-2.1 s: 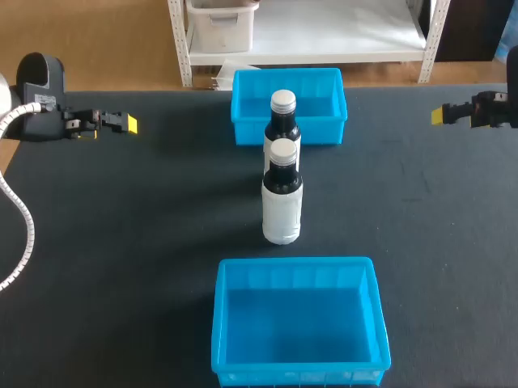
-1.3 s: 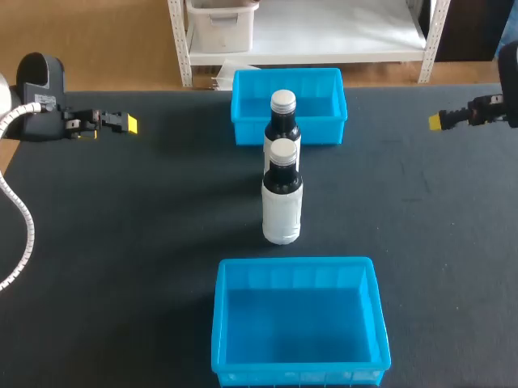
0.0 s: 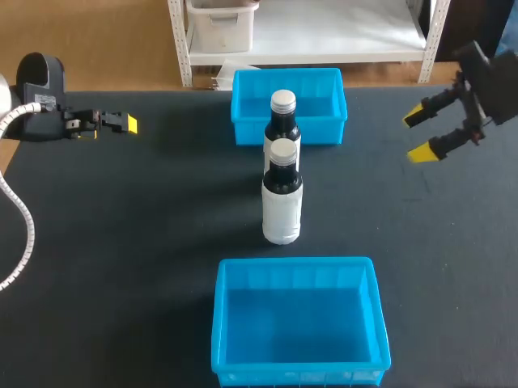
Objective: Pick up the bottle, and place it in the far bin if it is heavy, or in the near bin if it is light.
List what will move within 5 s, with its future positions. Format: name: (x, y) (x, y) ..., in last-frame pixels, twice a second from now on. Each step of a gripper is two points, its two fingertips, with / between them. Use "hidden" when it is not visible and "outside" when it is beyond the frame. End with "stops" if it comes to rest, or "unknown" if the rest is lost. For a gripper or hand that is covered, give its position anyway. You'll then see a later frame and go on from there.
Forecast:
dark bottle with white label and cap: (282, 194) (282, 194) (282, 194) (282, 194) (282, 194) (282, 194) (282, 194) (283, 193) (312, 178) (348, 159) (381, 142)
robot's right gripper: (410, 156)/(405, 125) (362, 173)/(361, 135) (324, 183)/(321, 146) (298, 187)/(295, 151) (281, 188)/(278, 153) (272, 189)/(270, 154) (275, 185)/(273, 156) (275, 179)/(274, 162) (285, 167)/(285, 150) (327, 141)/(328, 123) (375, 124)/(379, 107)

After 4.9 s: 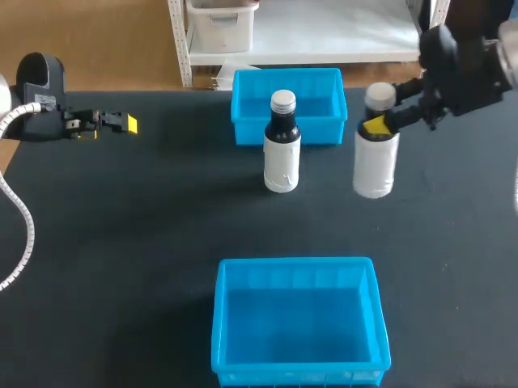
dark bottle with white label and cap: (377, 143) (399, 139) (420, 135) (431, 132) (434, 132) (378, 172) (317, 205) (273, 251) (260, 264) (262, 270) (263, 275)
robot's right gripper: (366, 127)/(369, 110) (401, 122)/(404, 105) (415, 119)/(417, 102) (425, 116)/(427, 99) (429, 113)/(430, 93) (377, 152)/(374, 129) (314, 188)/(305, 164) (270, 237)/(257, 215) (255, 253)/(240, 232) (260, 262)/(243, 243) (260, 267)/(243, 248)

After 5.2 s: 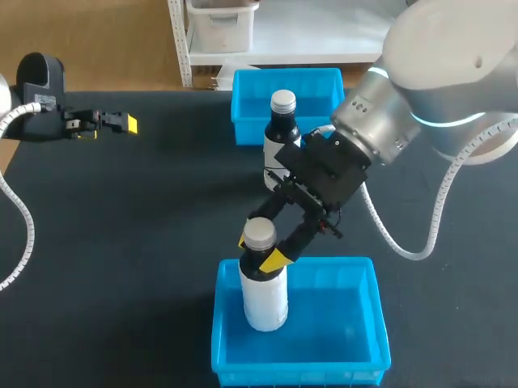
dark bottle with white label and cap: (282, 144) (282, 144) (282, 144) (282, 144) (282, 144) (282, 144) (282, 144) (282, 144) (282, 144) (292, 134) (302, 124)
robot's right gripper: (260, 268)/(243, 249) (276, 272)/(242, 233) (333, 218)/(311, 182) (360, 158)/(358, 124) (331, 138)/(329, 106) (305, 130)/(302, 101) (287, 131)/(284, 103) (278, 133)/(275, 106) (277, 130)/(275, 112) (277, 125)/(275, 112) (291, 108)/(288, 94)

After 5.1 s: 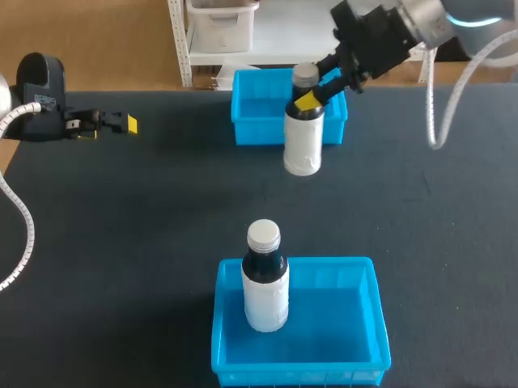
dark bottle with white label and cap: (304, 122) (357, 120) (403, 118) (426, 111) (414, 86) (394, 61) (346, 49) (305, 48) (287, 61) (270, 73) (263, 78)
robot's right gripper: (298, 105)/(295, 90) (353, 101)/(351, 86) (401, 100)/(400, 84) (424, 93)/(424, 77) (431, 63)/(430, 46) (392, 45)/(390, 29) (342, 31)/(340, 16) (299, 29)/(298, 16) (274, 44)/(275, 31) (260, 57)/(262, 44) (253, 62)/(258, 49)

